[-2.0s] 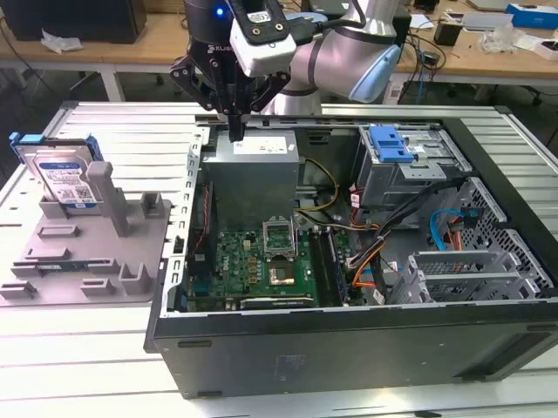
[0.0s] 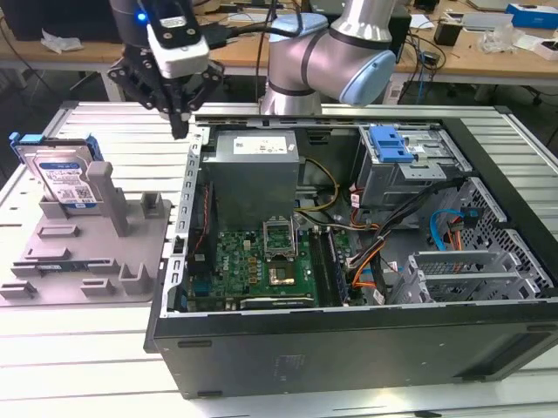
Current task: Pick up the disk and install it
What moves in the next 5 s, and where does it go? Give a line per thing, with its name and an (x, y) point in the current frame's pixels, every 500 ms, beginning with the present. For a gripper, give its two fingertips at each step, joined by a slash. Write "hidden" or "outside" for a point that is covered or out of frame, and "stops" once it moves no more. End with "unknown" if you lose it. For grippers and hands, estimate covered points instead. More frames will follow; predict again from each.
gripper: (182, 139)/(182, 139) (159, 137)/(159, 137) (145, 135)/(144, 135) (129, 131)/(128, 131) (115, 128)/(115, 128) (101, 124)/(101, 124) (89, 122)/(88, 122) stops

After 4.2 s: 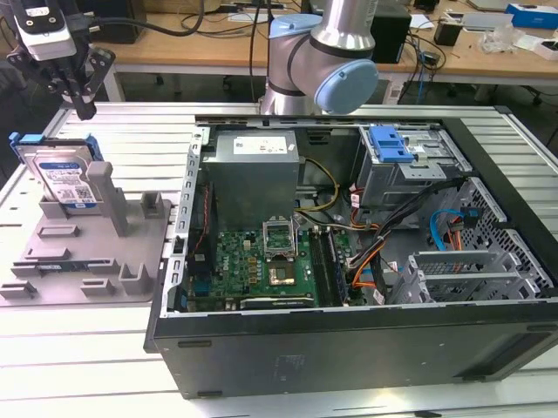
gripper: (88, 122)/(88, 122) (88, 122)/(88, 122) (88, 122)/(88, 122) (88, 122)/(88, 122) (88, 122)/(88, 122) (87, 122)/(87, 122) (86, 122)/(86, 122) (87, 122)/(83, 123) (95, 119)/(74, 126) (98, 116)/(68, 127) (97, 115)/(68, 128)

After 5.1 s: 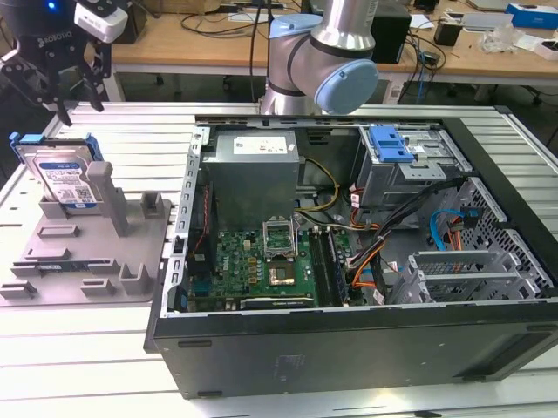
gripper: (97, 115)/(68, 128) (95, 115)/(69, 129) (94, 115)/(70, 130) (92, 117)/(71, 133) (90, 118)/(73, 135) (89, 120)/(75, 137) (89, 122)/(77, 138) (85, 122)/(73, 139) (75, 122)/(63, 139) (68, 123)/(56, 140) (60, 125)/(48, 143)

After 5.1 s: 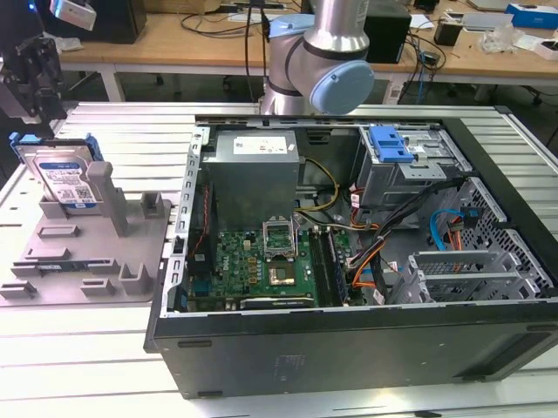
gripper: (58, 126)/(47, 143) (51, 128)/(39, 145) (43, 130)/(32, 147) (44, 131)/(32, 149) (43, 134)/(32, 151) (44, 136)/(33, 153) (44, 138)/(33, 155) (44, 140)/(33, 157) stops

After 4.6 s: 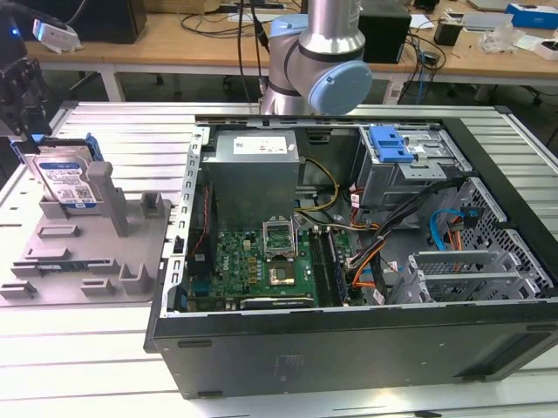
gripper: (45, 142)/(34, 159) (46, 143)/(35, 161) (47, 145)/(36, 163) (48, 147)/(37, 164) (48, 148)/(38, 166) (49, 150)/(39, 168) (50, 152)/(39, 169) (49, 155)/(41, 169) stops

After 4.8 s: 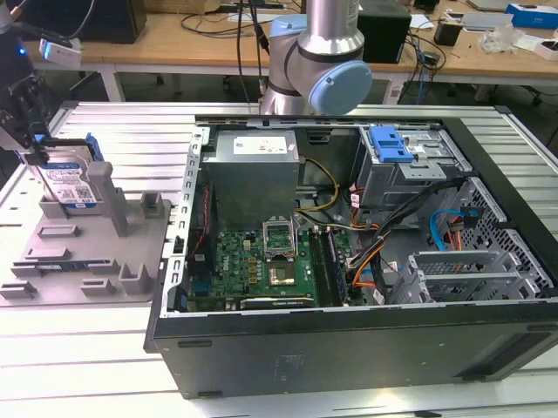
hard disk in blue caddy: (63, 173) (63, 173) (64, 172) (64, 172) (63, 172) (62, 170) (61, 168) (59, 164) (57, 159) (54, 154) (52, 151)
gripper: (49, 156)/(41, 170) (49, 158)/(42, 169) (49, 158)/(42, 169) (49, 158)/(42, 169) (49, 158)/(42, 169) (47, 156)/(41, 167) (46, 154)/(40, 165) (44, 150)/(38, 161) (41, 145)/(34, 155) (38, 139)/(31, 150) (34, 130)/(27, 141)

